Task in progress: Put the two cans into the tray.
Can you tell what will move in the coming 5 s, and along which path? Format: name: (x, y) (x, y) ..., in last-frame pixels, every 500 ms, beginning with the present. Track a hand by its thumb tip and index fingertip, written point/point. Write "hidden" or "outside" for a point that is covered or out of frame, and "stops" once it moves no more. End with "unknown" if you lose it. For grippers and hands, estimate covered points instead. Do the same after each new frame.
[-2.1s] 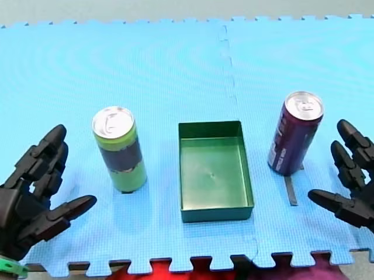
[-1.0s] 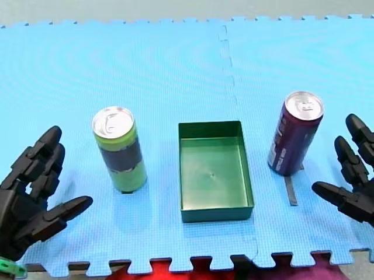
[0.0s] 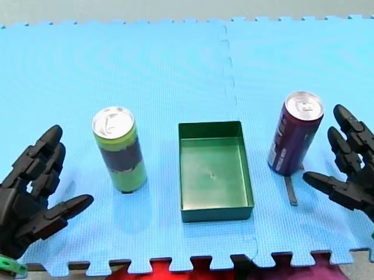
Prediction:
left robot hand: (92, 198)/(58, 126) (93, 198)/(58, 126) (93, 197)/(58, 125) (93, 196)/(58, 125) (92, 197)/(56, 126) (90, 198)/(55, 126) (90, 197)/(54, 124) (90, 196)/(53, 123) (89, 197)/(52, 124) stops
right robot hand: (304, 176)/(337, 106) (301, 178)/(336, 104) (298, 177)/(334, 102) (293, 174)/(330, 100) (289, 167)/(324, 93) (285, 161)/(319, 88) (280, 159)/(314, 85) (277, 157)/(311, 83) (276, 154)/(311, 80) (277, 151)/(313, 77) (278, 148)/(315, 76)

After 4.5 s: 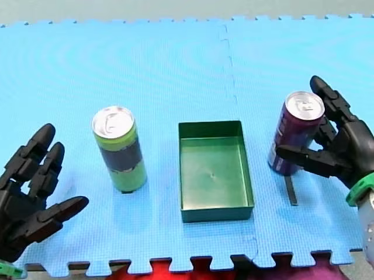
purple can: (295, 134) (295, 134) (295, 134) (295, 133) (294, 133) (293, 133) (295, 133) (298, 132) (299, 125) (297, 109) (294, 98)
right robot hand: (277, 150)/(313, 77) (278, 148)/(315, 76) (278, 146)/(316, 74) (273, 145)/(309, 73) (271, 143)/(306, 71) (269, 142)/(301, 74) (268, 142)/(286, 92) (269, 139)/(292, 91) (269, 129)/(296, 83) (266, 114)/(296, 68) (263, 105)/(292, 56)

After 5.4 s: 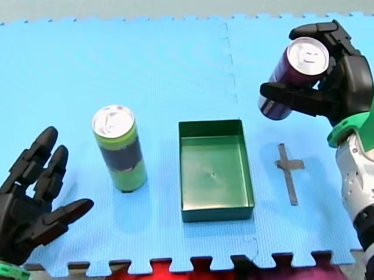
purple can: (293, 79) (289, 80) (270, 88) (254, 90) (238, 90) (226, 95) (226, 100) (227, 110) (231, 117) (233, 118) (234, 122)
left robot hand: (92, 202)/(53, 128) (93, 201)/(54, 128) (92, 200)/(53, 127) (91, 199)/(51, 125) (91, 199)/(51, 125) (92, 198)/(52, 124) (91, 199)/(51, 124) (91, 199)/(50, 124) (90, 199)/(49, 124) stops
right robot hand: (261, 89)/(290, 36) (255, 92)/(283, 38) (237, 99)/(264, 45) (222, 101)/(248, 47) (205, 103)/(229, 48) (193, 109)/(215, 53) (193, 113)/(214, 58) (193, 122)/(213, 68) (199, 128)/(218, 75) (201, 129)/(220, 76) (203, 132)/(223, 80)

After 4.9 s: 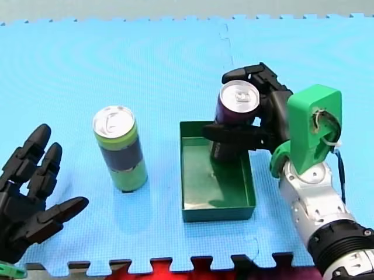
purple can: (234, 121) (234, 126) (232, 129) (232, 129) (231, 129) (227, 128) (225, 127) stops
right robot hand: (203, 131)/(223, 79) (203, 136)/(223, 84) (200, 139)/(220, 88) (199, 140)/(219, 89) (199, 140)/(218, 89) (201, 133)/(221, 75) (205, 134)/(224, 69) (208, 139)/(227, 69) (224, 144)/(240, 70) (240, 152)/(254, 75) (270, 163)/(284, 84)

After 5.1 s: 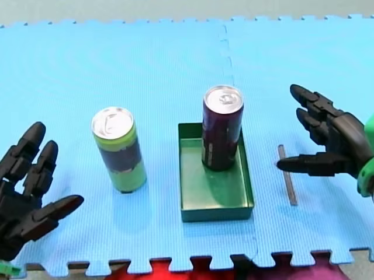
left robot hand: (82, 198)/(41, 123) (81, 198)/(39, 124) (81, 198)/(37, 124) (87, 199)/(44, 119) (102, 197)/(59, 117) (110, 191)/(67, 115) (118, 181)/(79, 109) (125, 182)/(93, 108) (130, 184)/(105, 108) (123, 192)/(108, 115) (125, 183)/(113, 108)
right robot hand: (278, 164)/(292, 86) (297, 171)/(314, 93) (315, 178)/(335, 99) (322, 187)/(344, 110) (319, 189)/(341, 118) (319, 192)/(339, 124) (321, 191)/(340, 126) (323, 191)/(342, 127) stops

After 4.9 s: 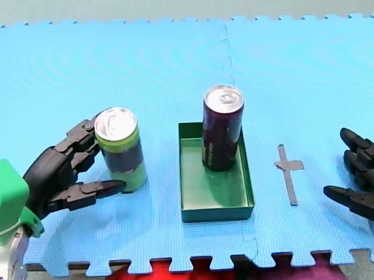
green can with dark band: (122, 149) (121, 148) (121, 147) (121, 146) (122, 146) (123, 146) (123, 146) (123, 146) (123, 146) (126, 146) (128, 146)
left robot hand: (125, 185)/(112, 109) (126, 173)/(114, 104) (127, 170)/(113, 104) (127, 168)/(111, 105) (132, 168)/(103, 102) (136, 171)/(99, 103) (138, 173)/(103, 106) (141, 175)/(107, 109) (146, 167)/(118, 98) (149, 166)/(122, 94) (152, 162)/(128, 92)
right robot hand: (324, 190)/(342, 130) (324, 190)/(341, 131) (326, 190)/(343, 132) (327, 190)/(345, 132) (329, 191)/(346, 133) (330, 192)/(347, 134) (330, 193)/(347, 135) (331, 193)/(348, 135) stops

